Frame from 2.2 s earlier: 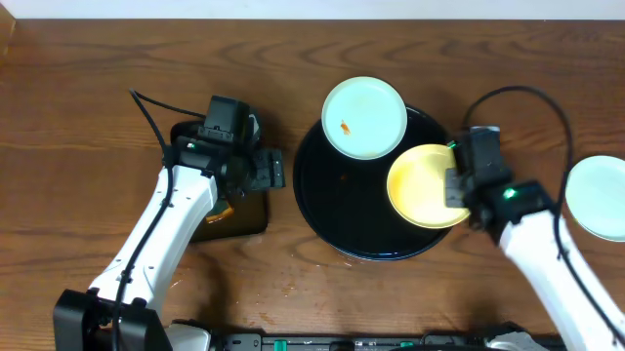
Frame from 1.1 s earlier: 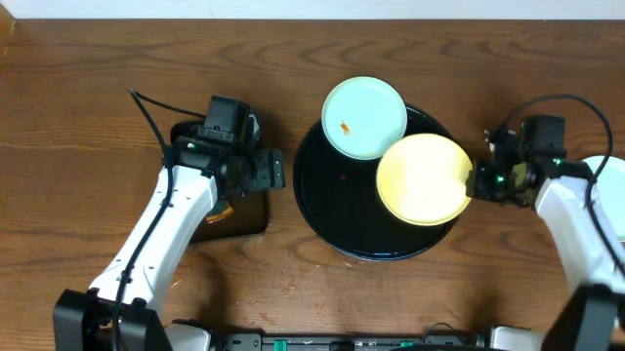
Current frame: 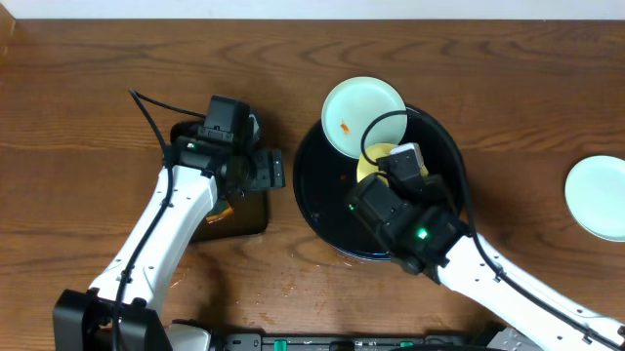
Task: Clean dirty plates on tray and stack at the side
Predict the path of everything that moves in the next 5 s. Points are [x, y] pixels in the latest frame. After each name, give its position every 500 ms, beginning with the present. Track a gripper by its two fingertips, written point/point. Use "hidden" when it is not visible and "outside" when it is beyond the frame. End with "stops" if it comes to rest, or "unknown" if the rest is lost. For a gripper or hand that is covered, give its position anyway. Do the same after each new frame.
yellow plate: [393, 175] [389, 171] [389, 170] [389, 170] [402, 174] [470, 160] [578, 168] [606, 191] [609, 198] stops
robot's right gripper: [431, 177]/[431, 177] [427, 174]/[427, 174] [425, 174]/[425, 174] [425, 173]/[425, 173] [439, 170]/[439, 170] [518, 175]/[518, 175] [619, 210]/[619, 210] outside [567, 141]/[575, 154] [395, 144]/[404, 143] [390, 151]/[390, 151]

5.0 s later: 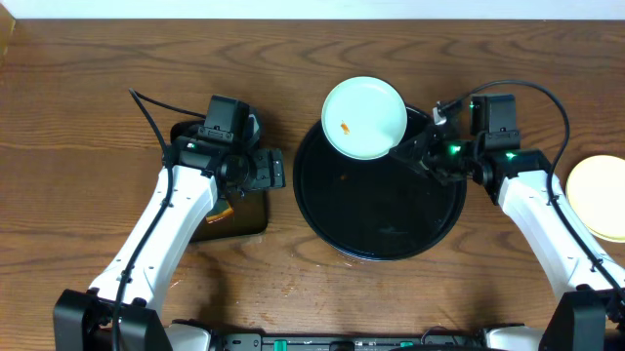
pale green plate: [364, 118] [364, 118] [364, 118] [364, 118] [364, 118] [367, 125] [379, 162] [385, 184] stops
robot's left gripper: [253, 165]/[293, 162] [253, 165]/[293, 162] [253, 165]/[293, 162] [253, 165]/[293, 162] [253, 165]/[293, 162] [253, 165]/[293, 162] [253, 165]/[293, 162] [253, 165]/[293, 162] [247, 170]/[288, 167] [206, 186]/[244, 173] [224, 187]/[226, 186]
robot's right gripper: [390, 151]/[390, 151] [380, 136]/[380, 136] [380, 130]/[380, 130] [396, 136]/[403, 136] [403, 110]/[423, 109] [405, 131]/[406, 131] [427, 172]/[427, 172] [420, 181]/[434, 182] [425, 178]/[425, 178] stops

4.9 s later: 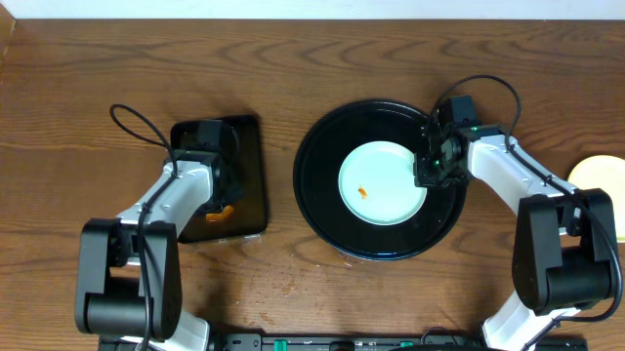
green and orange sponge: [215, 202] [236, 199] [238, 201] [239, 206] [294, 175] [340, 181] [376, 186] [356, 158] [328, 139] [257, 166] [206, 192]
robot's left gripper: [222, 187]/[225, 186] [230, 178]/[248, 175] [238, 181]/[254, 179] [248, 187]/[250, 186] [313, 155]/[315, 155] [394, 168]/[396, 168] [392, 176]/[394, 176] [357, 157]/[359, 157] [340, 137]/[342, 138] [245, 136]/[248, 136] [206, 171]/[225, 165]

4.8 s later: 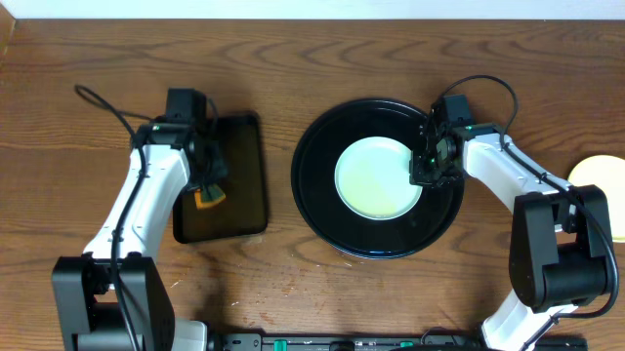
pale green plate: [379, 178] [379, 178] [379, 178] [379, 178] [377, 178] [375, 181] [374, 186] [376, 187] [382, 183] [386, 174] [384, 164]
robot's left gripper: [206, 165]/[217, 162] [232, 161]/[252, 155] [338, 159]/[351, 163] [353, 174]/[354, 174] [350, 173]/[352, 174] [349, 172]/[350, 172] [347, 170]/[366, 175] [284, 142]/[309, 142] [225, 159]/[257, 154] [215, 159]/[255, 153] [215, 159]/[255, 153]
robot's right gripper: [420, 180]/[420, 180] [420, 179]/[420, 179] [419, 179]/[419, 179] [420, 181]/[420, 181] [416, 180]/[416, 180] [399, 170]/[405, 169] [402, 169]/[403, 169] [411, 162]/[412, 162] [419, 153]/[419, 153] [412, 135]/[412, 135] [398, 133]/[398, 133]

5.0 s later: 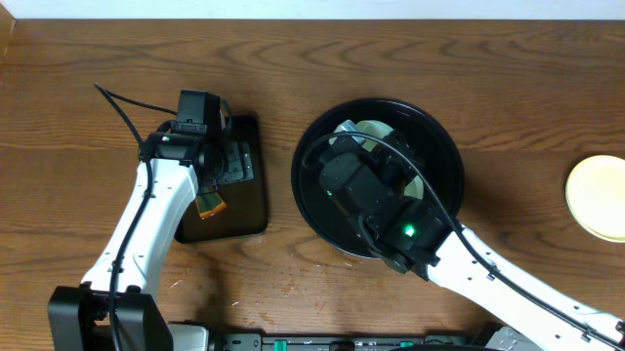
pale green plate: [384, 164] [384, 164] [384, 163] [400, 165] [483, 179] [566, 194] [614, 201] [610, 197] stops
robot's right gripper: [398, 133]/[398, 133] [398, 133]/[398, 133] [398, 133]/[398, 133] [415, 132]/[415, 132] [492, 149]/[492, 149] outside outside [535, 106]/[550, 117] [405, 150]/[431, 144] [389, 159]/[434, 146] [398, 163]/[445, 143]

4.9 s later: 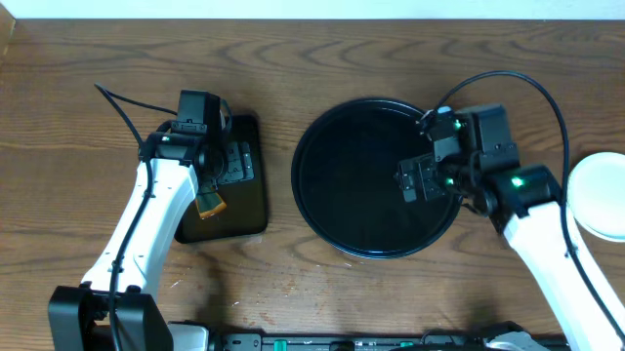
robot's left gripper: [215, 159]/[255, 153] [215, 159]/[255, 153] [215, 159]/[255, 153] [215, 159]/[255, 153] [204, 159]/[248, 157] [163, 165]/[211, 159] [157, 197]/[199, 186] stops
robot's right gripper: [394, 170]/[440, 154] [420, 214]/[469, 194] [431, 210]/[483, 194] stops

